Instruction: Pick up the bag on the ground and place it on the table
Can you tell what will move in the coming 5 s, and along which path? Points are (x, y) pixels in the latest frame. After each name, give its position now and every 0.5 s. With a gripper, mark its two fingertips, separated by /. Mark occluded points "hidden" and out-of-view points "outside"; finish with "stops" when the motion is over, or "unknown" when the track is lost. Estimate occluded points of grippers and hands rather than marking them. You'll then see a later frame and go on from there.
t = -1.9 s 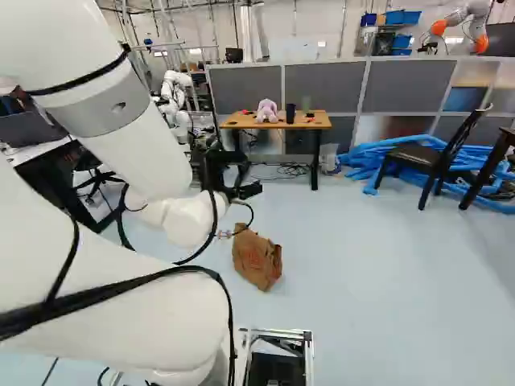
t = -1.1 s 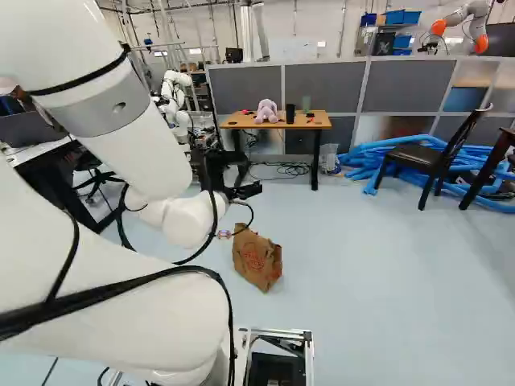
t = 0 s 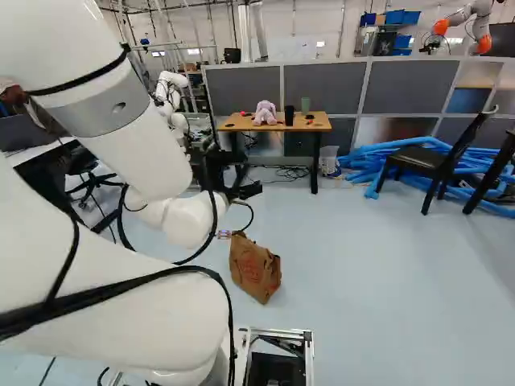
robot's right gripper: (218, 185)/(254, 186) (218, 185)/(254, 186) (221, 188)/(255, 188) (223, 190)/(256, 190) (224, 195)/(256, 195) (226, 202)/(256, 202) (227, 212)/(256, 211) (230, 219)/(257, 218) (231, 224)/(258, 224) (232, 230)/(258, 228) (233, 238)/(258, 230)

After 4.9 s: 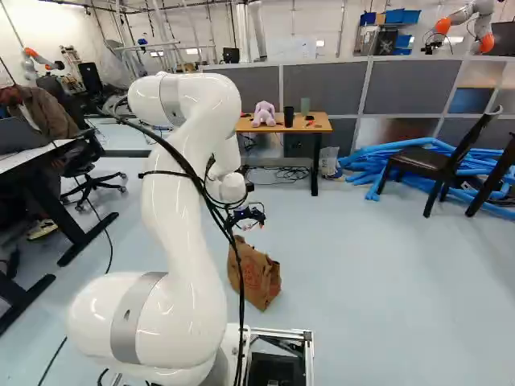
robot's right gripper: (233, 237)/(259, 230) (235, 244)/(258, 232) (237, 251)/(256, 234) (239, 256)/(255, 238) (240, 261)/(256, 243) (241, 265)/(257, 247) (242, 269)/(257, 251) (243, 273)/(258, 255) (243, 273)/(258, 256) (249, 269)/(253, 264) (251, 266)/(251, 265)

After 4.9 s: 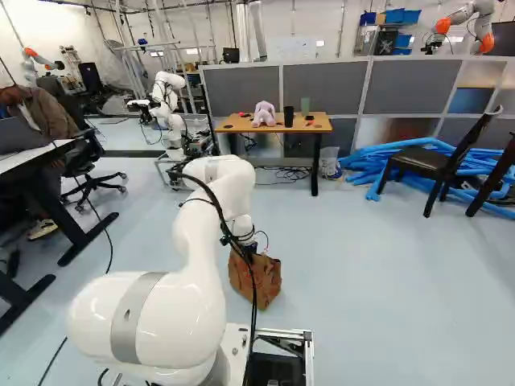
brown paper bag: (254, 273) (254, 269) (254, 265) (253, 260) (253, 255) (252, 250) (251, 245) (250, 240) (250, 235) (250, 229) (249, 223)
robot's right gripper: (251, 266)/(251, 266) (250, 263)/(251, 262) (249, 259)/(250, 258) (249, 254)/(249, 254) (248, 250)/(249, 249) (247, 246)/(248, 245) (247, 241)/(247, 240) (246, 236)/(247, 236) (245, 231)/(246, 231) (244, 226)/(245, 226) (244, 219)/(245, 219)

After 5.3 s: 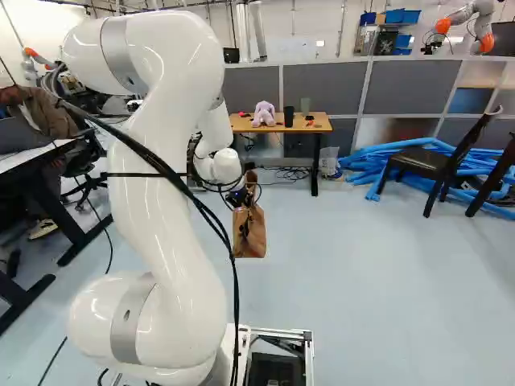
brown paper bag: (249, 220) (249, 214) (248, 209) (247, 206) (246, 203) (245, 200) (244, 196) (243, 193) (241, 188) (240, 183) (238, 174)
robot's right gripper: (244, 215)/(244, 215) (243, 209)/(244, 209) (243, 204)/(244, 204) (242, 200)/(243, 200) (241, 197)/(242, 197) (240, 193)/(241, 193) (239, 189)/(240, 189) (238, 184)/(239, 184) (236, 179)/(237, 179) (235, 172)/(236, 172) (234, 164)/(235, 164)

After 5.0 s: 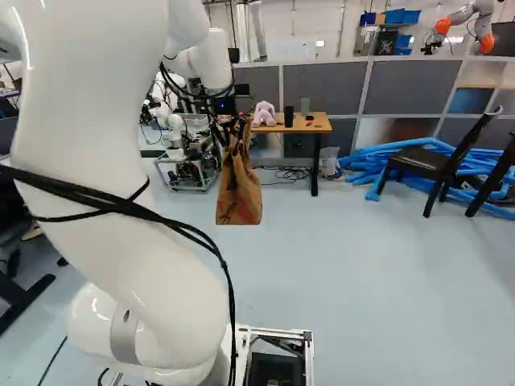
brown paper bag: (238, 174) (237, 166) (237, 158) (235, 151) stops
robot's right gripper: (234, 164)/(235, 164) (233, 156)/(234, 155) (231, 147)/(233, 147) (230, 138)/(231, 137) stops

